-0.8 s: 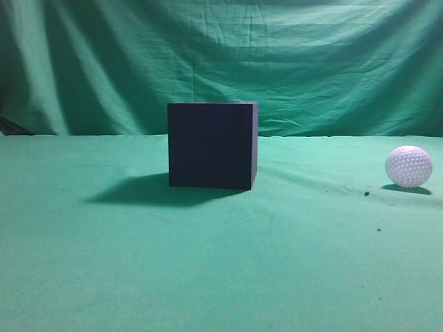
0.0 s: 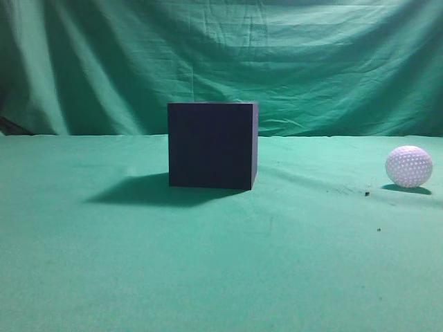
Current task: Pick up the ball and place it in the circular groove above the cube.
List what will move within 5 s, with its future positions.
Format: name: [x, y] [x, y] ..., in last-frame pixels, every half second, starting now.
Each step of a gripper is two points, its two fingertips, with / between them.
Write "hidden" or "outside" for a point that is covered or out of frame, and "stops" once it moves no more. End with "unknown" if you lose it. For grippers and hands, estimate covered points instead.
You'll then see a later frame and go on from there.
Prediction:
white dimpled ball: [409, 167] [409, 167] [409, 167] [409, 167] [409, 167] [406, 158] [396, 127] [386, 96] [362, 75] [298, 87] [233, 99]
robot's right gripper: outside outside outside outside [438, 75]/[441, 75] [395, 136]/[438, 128] [381, 172]/[425, 163] [386, 171]/[414, 167] [322, 39]/[348, 39] [212, 63]/[238, 65] [200, 91]/[226, 90]

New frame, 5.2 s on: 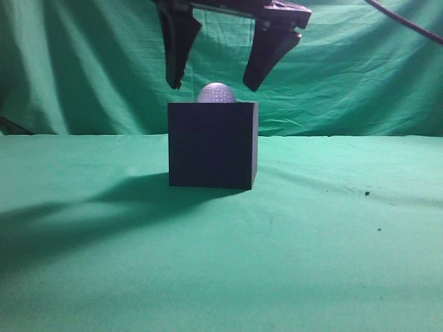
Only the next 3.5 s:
robot's right gripper: [186, 84]/[237, 85] outside outside stops

